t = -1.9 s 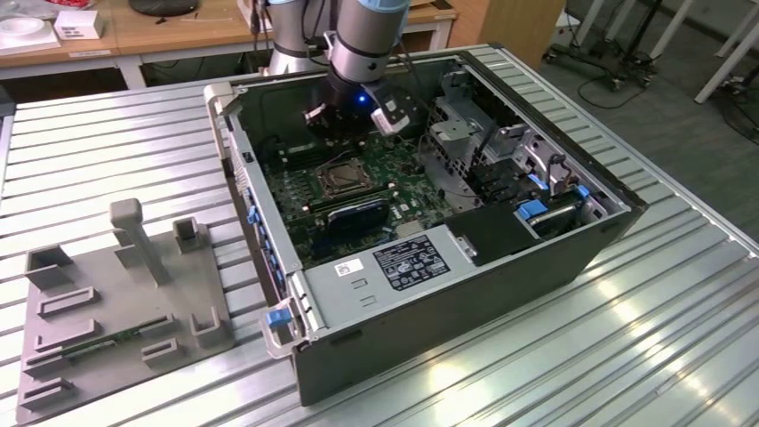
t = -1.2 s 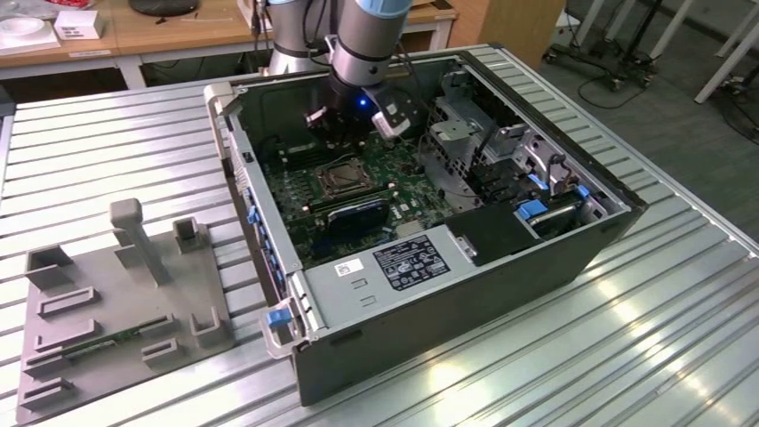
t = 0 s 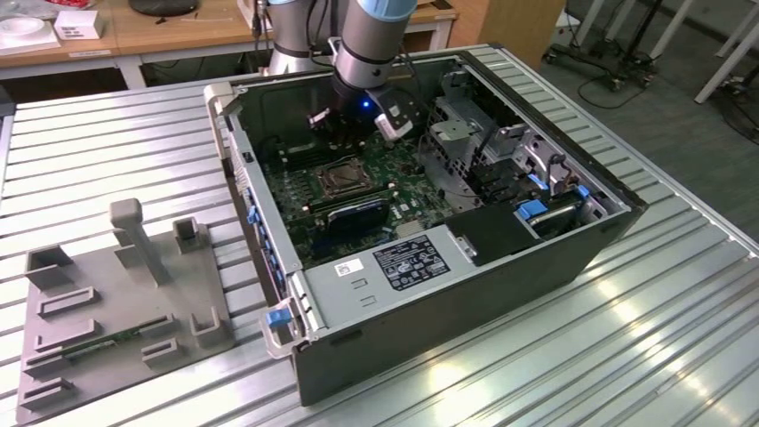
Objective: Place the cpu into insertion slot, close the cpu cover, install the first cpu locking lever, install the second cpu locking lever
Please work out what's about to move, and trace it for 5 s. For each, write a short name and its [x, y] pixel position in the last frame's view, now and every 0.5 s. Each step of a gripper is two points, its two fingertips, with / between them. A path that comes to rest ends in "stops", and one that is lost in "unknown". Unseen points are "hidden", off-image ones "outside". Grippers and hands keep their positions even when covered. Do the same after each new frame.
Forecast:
gripper: [339, 157]/[339, 157] [339, 157]/[339, 157] [339, 157]/[339, 157] [339, 156]/[339, 156] [339, 153]/[339, 153] [339, 150]/[339, 150] [339, 148]/[339, 148] [339, 143]/[338, 143] [338, 140]/[338, 140] stops

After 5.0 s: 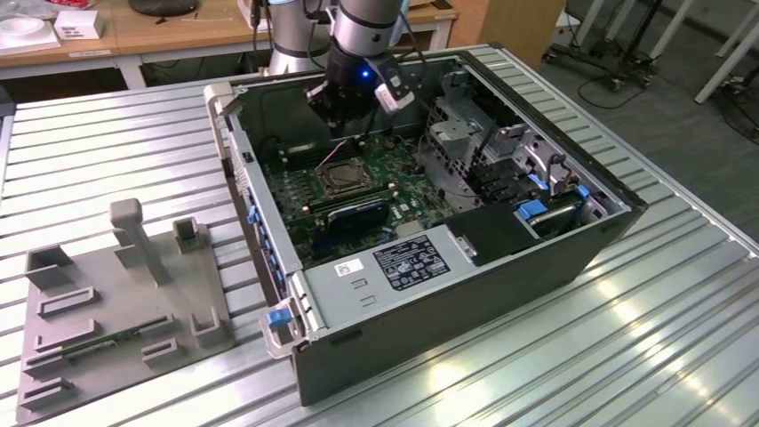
gripper: [337, 135]/[337, 135] [338, 138]/[337, 138] [337, 143]/[336, 143] [335, 145]/[335, 145] [335, 144]/[334, 144] [334, 147]/[334, 147] [334, 150]/[334, 150] [334, 153]/[333, 153] stops

